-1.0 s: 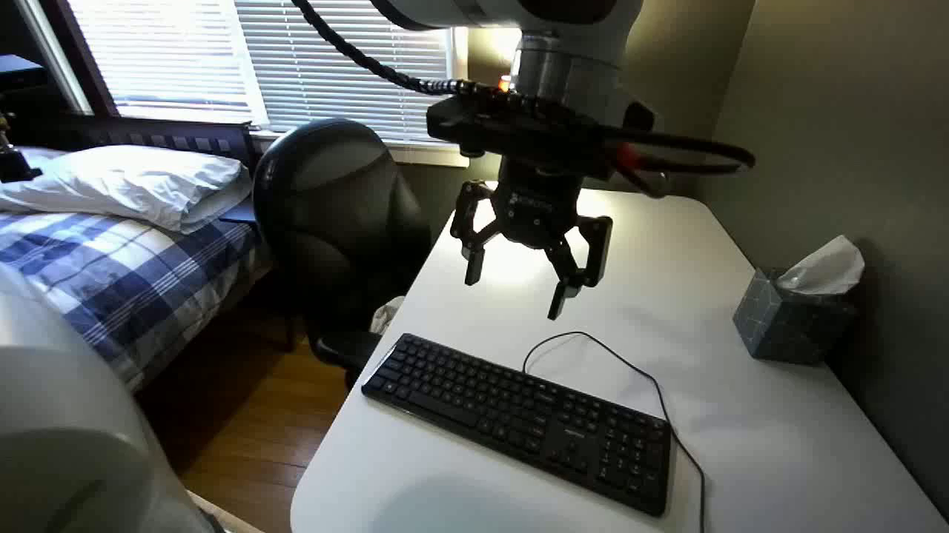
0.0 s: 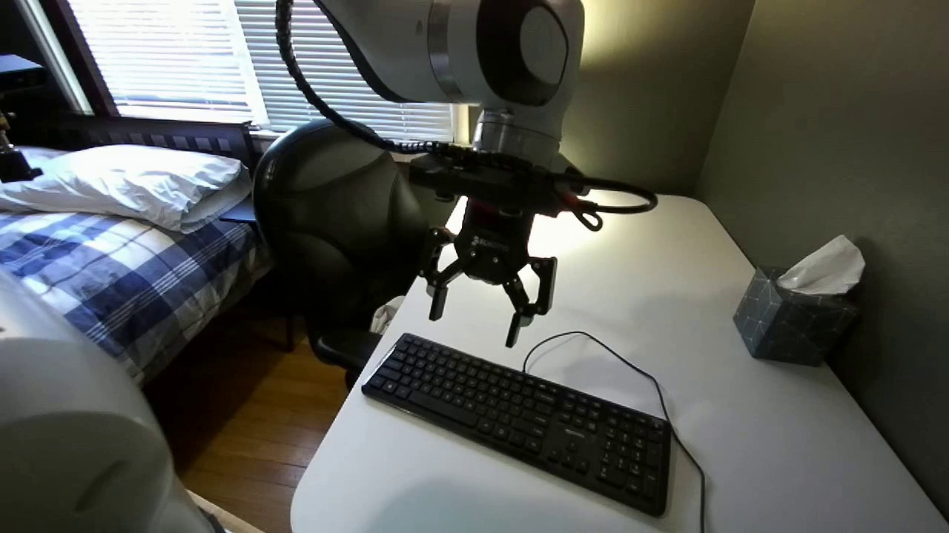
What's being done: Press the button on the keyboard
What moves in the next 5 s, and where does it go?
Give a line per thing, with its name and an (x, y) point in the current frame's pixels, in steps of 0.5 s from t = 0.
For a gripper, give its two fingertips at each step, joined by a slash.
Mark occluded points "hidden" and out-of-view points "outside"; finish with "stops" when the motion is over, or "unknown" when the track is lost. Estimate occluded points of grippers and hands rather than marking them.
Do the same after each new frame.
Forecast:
gripper: (511, 345)/(440, 322) (493, 375)/(428, 352) (490, 382)/(450, 369) (477, 383)/(473, 382) (474, 383)/(474, 383) (478, 377)/(478, 377) (479, 383)/(478, 383) (481, 385)/(481, 385) stops

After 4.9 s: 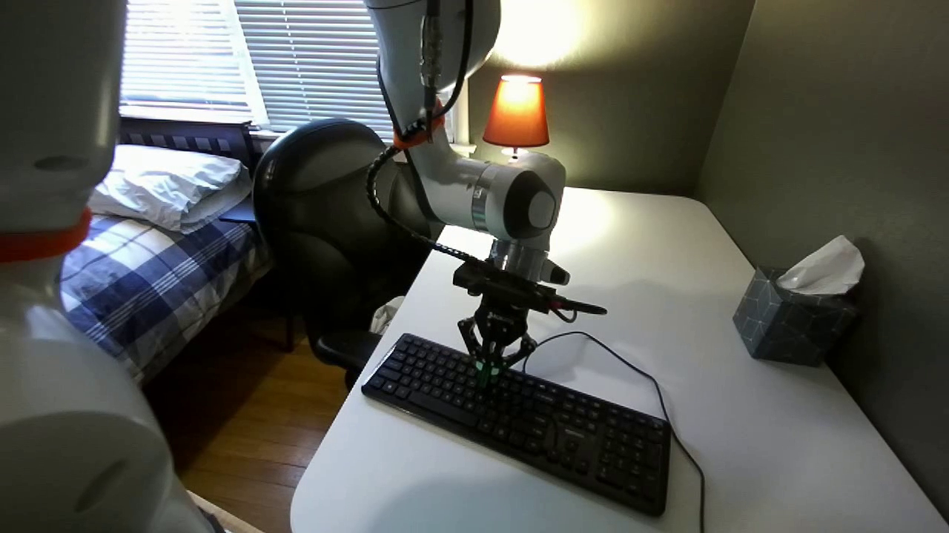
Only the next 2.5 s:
gripper: (485, 387)/(485, 387) (486, 387)/(485, 387) (487, 382)/(487, 381) (498, 379)/(475, 372) (509, 370)/(459, 352) (510, 352)/(457, 333)

